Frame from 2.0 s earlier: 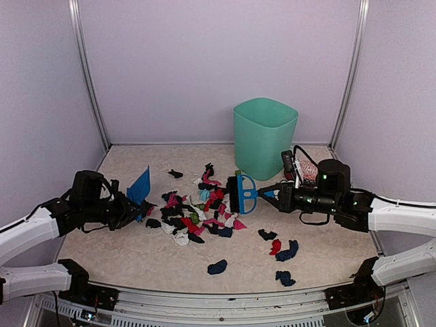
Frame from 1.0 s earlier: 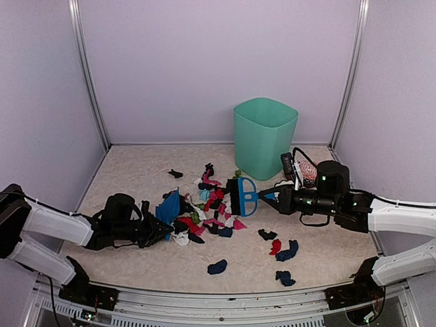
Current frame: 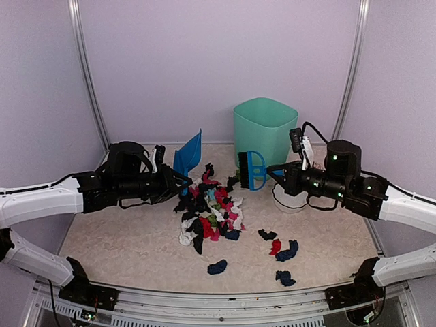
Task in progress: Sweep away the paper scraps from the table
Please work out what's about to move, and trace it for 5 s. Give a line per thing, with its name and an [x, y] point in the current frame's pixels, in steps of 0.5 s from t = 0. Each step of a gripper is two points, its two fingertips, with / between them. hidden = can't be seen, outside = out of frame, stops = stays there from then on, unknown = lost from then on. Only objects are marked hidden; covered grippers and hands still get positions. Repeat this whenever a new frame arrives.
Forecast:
blue dustpan: [187, 158] [135, 137] [129, 143] [122, 145] [121, 146] [123, 149] stops
blue hand brush: [256, 170] [219, 150] [195, 146] [182, 153] [182, 173] [186, 196] [202, 185] [211, 171] [210, 172] [210, 184] [218, 188]
pile of multicoloured scraps: [210, 210] [210, 210] [210, 210] [210, 210] [210, 211] [209, 213] [208, 214] [207, 215] [207, 215] [207, 217] [207, 220]
small black scrap: [176, 174] [176, 174] [176, 174] [176, 174] [176, 189] [176, 212] [172, 214] stops
robot's left gripper: [187, 184]/[190, 182] [132, 161]/[135, 160] [125, 174]/[128, 173] [117, 171]/[120, 170] [118, 175]/[121, 174] [121, 178]/[124, 178] stops
robot's right gripper: [268, 170]/[269, 170] [227, 147]/[228, 147] [199, 144]/[200, 143] [185, 152]/[185, 151] [184, 180]/[184, 179] [193, 198]/[193, 197] [207, 183]/[206, 182] [215, 162]/[215, 161] [212, 171]/[212, 170] [212, 186]/[212, 185] [218, 190]/[218, 189]

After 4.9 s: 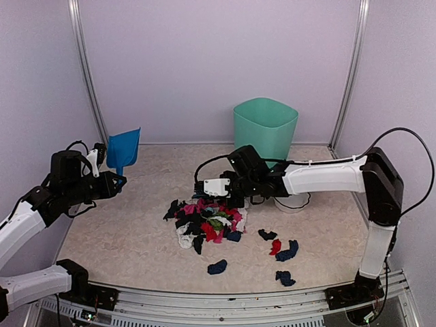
blue hand brush: [213, 192] [243, 167] [247, 173] [238, 170] [237, 167] [237, 163] [282, 194] [311, 242] [289, 243] [254, 220] [277, 213]
long navy scrap: [288, 251] [288, 251] [288, 251] [288, 251] [288, 251] [288, 251] [288, 251] [288, 251] [278, 252] [243, 234] [237, 229]
small red scrap: [275, 247] [275, 247] [275, 247] [275, 247] [275, 247] [275, 247] [275, 247] [275, 247] [270, 246] [246, 234] [241, 234]
curved black scrap: [267, 234] [267, 234] [267, 234] [267, 234] [267, 234] [267, 234] [267, 234] [267, 234] [266, 234] [245, 223] [242, 221]
small green scrap: hidden [238, 175] hidden hidden hidden [232, 194] stops
robot's right gripper: [215, 195]/[215, 194] [248, 168]/[249, 167] [246, 172]/[246, 171] [239, 168]/[240, 168] [229, 179]/[230, 179] [233, 163]/[234, 163] [287, 179]/[288, 178] [319, 236]/[320, 235] [296, 235]/[297, 235] [253, 211]/[254, 212] [276, 195]/[277, 196]

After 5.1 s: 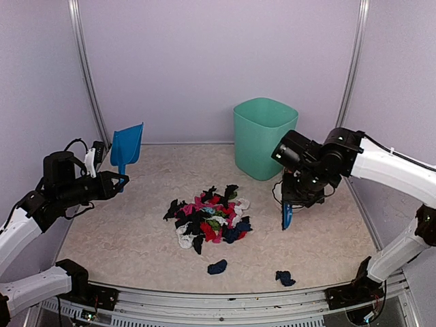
blue dustpan: [126, 149] [127, 150] [127, 150] [127, 150] [127, 150] [129, 152] [132, 163] [134, 182] [139, 203] [145, 209] [147, 210]
blue hand brush: [287, 213] [302, 255] [294, 261] [270, 242] [245, 223] [224, 250] [219, 263] [223, 239] [232, 219] [239, 218] [241, 219]
oval navy scrap: [217, 267] [217, 267] [217, 267] [217, 267] [217, 267] [217, 267] [219, 264] [224, 251] [227, 243] stops
crumpled navy scrap: [285, 278] [285, 278] [271, 271] [246, 259] [221, 247] [213, 243] [213, 243] [215, 240] stops
robot's left gripper: [125, 179]/[127, 179] [125, 179]/[128, 179] [125, 179]/[127, 179] [124, 179]/[127, 179] [124, 179]/[127, 179] [126, 181]/[129, 180] [133, 192]/[137, 192] [134, 210]/[137, 209] [137, 228]/[141, 227] [140, 231]/[144, 231] [141, 227]/[150, 225]
robot's right gripper: [291, 201]/[292, 201] [319, 251]/[320, 251] [293, 259]/[294, 259] [246, 231]/[247, 231] [245, 206]/[246, 207] [229, 239]/[230, 239] [224, 259]/[224, 258] [231, 229]/[232, 228] [242, 211]/[242, 210] [251, 212]/[251, 211] [251, 212]/[252, 212]

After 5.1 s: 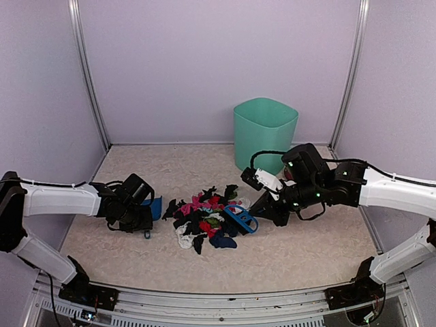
blue dustpan: [147, 211] [147, 211] [147, 211] [147, 211] [148, 211] [143, 202] [137, 186] [134, 174] [133, 167] [137, 174] [145, 183]
blue hand brush: [241, 219] [242, 217] [243, 215] [244, 213] [245, 213] [240, 207] [220, 198] [183, 199] [160, 202] [173, 208] [206, 206]
pile of multicoloured scraps: [206, 218] [206, 218] [206, 218] [206, 218] [206, 218] [206, 218] [207, 219] [207, 219] [208, 219] [213, 220] [225, 221]
long navy scrap: [231, 228] [231, 228] [231, 228] [231, 228] [231, 228] [231, 228] [231, 228] [231, 228] [231, 228] [234, 229] [245, 232]
small red scrap: hidden hidden hidden hidden hidden hidden [236, 220] [236, 220] [236, 220] [241, 221] [255, 224]
curved black scrap: hidden hidden hidden hidden hidden hidden [245, 222] [245, 222] [245, 222] [249, 222] [264, 223]
robot's left gripper: [140, 226]/[152, 224] [137, 229]/[158, 225] [135, 232]/[156, 227] [145, 229]/[159, 227] [147, 229]/[152, 227] [142, 225]/[146, 224] [131, 198]/[135, 197] [120, 180]/[124, 179] [124, 186]/[128, 186] [123, 196]/[127, 196] [134, 201]/[138, 201]
robot's right gripper: [251, 212]/[252, 211] [254, 212]/[254, 211] [255, 210]/[255, 209] [256, 208]/[256, 207] [256, 208]/[257, 207] [256, 207]/[256, 206] [226, 183]/[227, 182] [181, 187]/[182, 187] [167, 200]/[168, 200] [180, 206]/[181, 206] [219, 201]/[220, 202]

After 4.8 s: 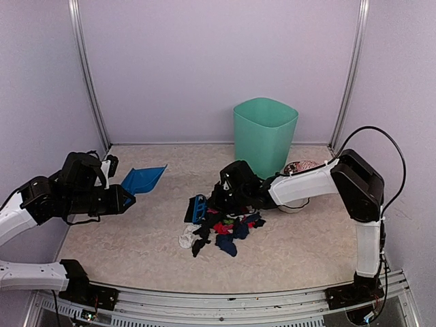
blue dustpan: [142, 181] [154, 188] [168, 200] [173, 209] [177, 208] [175, 201] [173, 197] [171, 197] [169, 198] [169, 215] [170, 238]
blue hand brush: [198, 208] [220, 198] [233, 178] [267, 146] [321, 101] [320, 129] [300, 139] [276, 142] [245, 142] [237, 140] [240, 141]
mint green waste bin: [265, 138] [265, 138] [265, 138] [265, 138] [265, 138] [265, 138] [265, 138] [244, 138] [212, 140] [194, 143] [185, 144]
pile of multicoloured scraps: [222, 221] [231, 221] stops
long navy scrap: [242, 230] [250, 235] stops
small red scrap: [250, 224] [262, 225] stops
curved black scrap: [259, 223] [272, 224] stops
robot's left gripper: [130, 201]/[134, 200] [142, 204]/[146, 204] [153, 218]/[157, 219] [156, 229]/[160, 230] [160, 226]/[164, 228] [158, 220]/[162, 222] [155, 216]/[160, 217] [155, 217]/[159, 218] [152, 217]/[157, 217] [150, 227]/[154, 228] [151, 259]/[156, 261]
robot's right gripper: [208, 204]/[209, 204] [225, 192]/[226, 193] [241, 173]/[242, 173] [276, 132]/[277, 132] [326, 101]/[327, 100] [323, 127]/[324, 127] [303, 137]/[304, 137] [278, 142]/[279, 142] [248, 140]/[249, 139] [227, 144]/[227, 144] [247, 139]/[247, 139]

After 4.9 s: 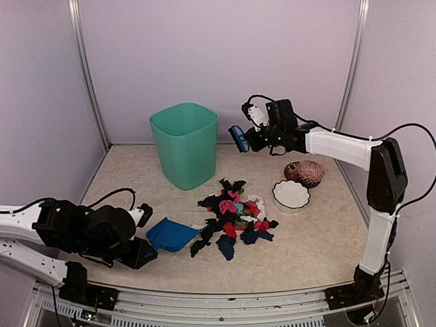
blue dustpan: [170, 236] [174, 248] [178, 259] [188, 252] [202, 244] [206, 241] [201, 239] [207, 228] [215, 194] [211, 151] [196, 117]
blue hand brush: [240, 139] [237, 163] [234, 188] [221, 202] [211, 219] [215, 217] [232, 196] [256, 188] [269, 189] stops
pile of multicoloured scraps: [231, 219] [231, 219] [231, 219] [230, 223] [231, 233] [233, 233] [232, 230] [234, 226] stops
oval navy scrap: [227, 251] [227, 251] [227, 251] [226, 251] [224, 262] stops
crumpled navy scrap: [225, 241] [225, 241] [225, 241] [226, 242] [229, 253] stops
long navy scrap: [250, 235] [250, 235] [250, 235] [250, 236] [257, 240] stops
small black scrap: [204, 203] [204, 203] [204, 203] [194, 210] hidden hidden [191, 214] [194, 205] [208, 175] [203, 135] [191, 106]
small green scrap: [240, 191] hidden hidden hidden hidden hidden [235, 208] stops
robot's left gripper: [151, 254]/[156, 255] [151, 276]/[156, 279] [161, 277]/[165, 278] [172, 274]/[177, 276] [188, 264]/[192, 265] [194, 262]/[198, 263] [187, 259]/[191, 261] [190, 250]/[195, 251] [201, 220]/[205, 221] [196, 174]/[201, 174] [186, 137]/[189, 135]
robot's right gripper: [245, 137]/[246, 137] [249, 168]/[249, 167] [238, 185]/[239, 184] [228, 201]/[229, 200] [219, 219]/[219, 218] [224, 215]/[224, 214] [238, 196]/[239, 195] [266, 186]/[267, 185] [278, 188]/[278, 188] [277, 189]/[278, 188] [274, 188]/[275, 187]

